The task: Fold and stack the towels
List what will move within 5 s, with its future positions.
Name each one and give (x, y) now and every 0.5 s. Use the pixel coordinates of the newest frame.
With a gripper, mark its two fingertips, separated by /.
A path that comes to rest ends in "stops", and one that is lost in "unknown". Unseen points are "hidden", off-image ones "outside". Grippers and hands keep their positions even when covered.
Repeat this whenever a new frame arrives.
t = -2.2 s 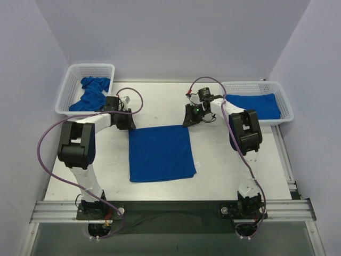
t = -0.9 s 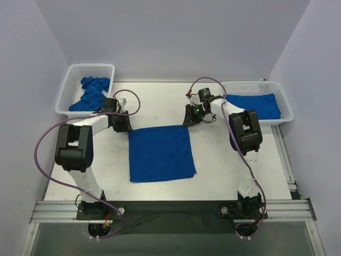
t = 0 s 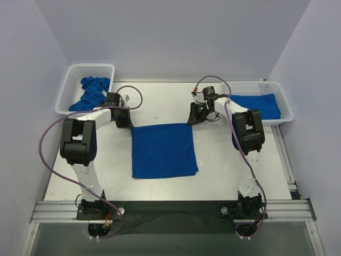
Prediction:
blue towel: (164, 151) (163, 153) (163, 154) (163, 155) (164, 158) (166, 151) (167, 145) (167, 145) (167, 145) stops
robot's left gripper: (133, 127)/(133, 127) (134, 120)/(134, 120) (132, 128)/(132, 128) (129, 144)/(129, 144) (133, 162)/(133, 162) (135, 166)/(135, 166) (137, 147)/(137, 147) (135, 140)/(135, 140) (135, 154)/(136, 154) (129, 149)/(140, 147) (144, 150)/(146, 150)
robot's right gripper: (188, 124)/(189, 124) (192, 118)/(192, 118) (193, 130)/(193, 129) (190, 142)/(191, 142) (193, 150)/(194, 149) (194, 154)/(194, 154) (195, 144)/(196, 144) (196, 141)/(197, 141) (194, 148)/(197, 148) (194, 148)/(200, 147) (190, 146)/(192, 146)

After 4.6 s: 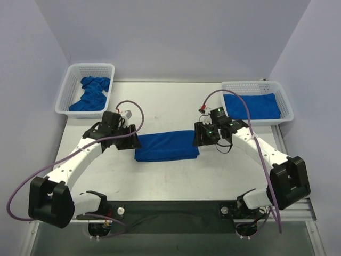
blue towel: (167, 146) (167, 148) (165, 149) (164, 150) (165, 149) (163, 148) stops
robot's left gripper: (133, 148)/(142, 146) (143, 158)/(146, 157) (135, 155)/(146, 153) (141, 137)/(144, 136) (138, 138)/(142, 137) (134, 131)/(142, 129) (133, 141)/(140, 139) (130, 139)/(140, 136) (131, 163)/(135, 162) (126, 163)/(137, 160) (162, 137)/(178, 144)
robot's right gripper: (193, 145)/(198, 143) (192, 153)/(194, 152) (196, 151)/(199, 151) (186, 131)/(188, 131) (193, 138)/(195, 139) (183, 139)/(185, 139) (185, 161)/(187, 161) (186, 156)/(188, 156) (182, 150)/(184, 150) (190, 154)/(192, 154) (217, 138)/(231, 143)

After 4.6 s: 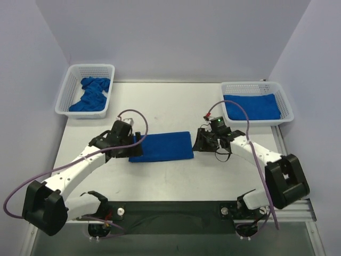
blue towel: (161, 147) (161, 147) (161, 147) (160, 147) (156, 147) (154, 146) (154, 146) (155, 146) (162, 144) (190, 123) (216, 108)
robot's left gripper: (128, 154)/(143, 152) (170, 137)/(185, 147) (187, 143)/(198, 154) (189, 150)/(192, 153) (184, 153)/(184, 153) (180, 150)/(180, 150) (179, 147)/(179, 147) (181, 145)/(181, 145) (169, 141)/(185, 146) (122, 138)/(141, 138) (119, 144)/(138, 144)
robot's right gripper: (193, 150)/(198, 150) (221, 138)/(237, 145) (223, 143)/(238, 152) (224, 144)/(239, 152) (212, 143)/(223, 153) (186, 137)/(192, 147) (177, 140)/(183, 150) (174, 142)/(177, 146) (180, 143)/(180, 144) (202, 113)/(202, 113) (230, 90)/(230, 90)

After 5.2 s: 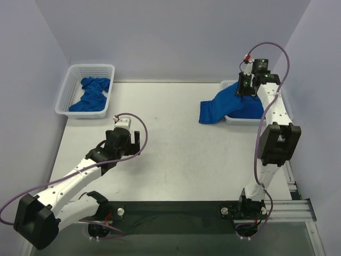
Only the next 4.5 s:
blue towel: (222, 105) (229, 99) (236, 96) (242, 98) (248, 100) (250, 103) (251, 105) stops
robot's left gripper: (120, 144)/(138, 144) (120, 145)/(138, 145) (120, 147)/(138, 147) (120, 147)/(138, 148) (120, 148)/(138, 149) (120, 148)/(138, 149) (120, 149)/(139, 149) (120, 148)/(138, 148) (115, 147)/(133, 145) (77, 140)/(98, 133)
robot's right gripper: (236, 92)/(237, 92) (244, 85)/(244, 85) (255, 87)/(255, 87) (262, 89)/(263, 89) (266, 88)/(267, 88) (268, 90)/(269, 89) (270, 93)/(277, 93) (243, 102)/(248, 102) (230, 110)/(234, 111) (252, 103)/(273, 109)

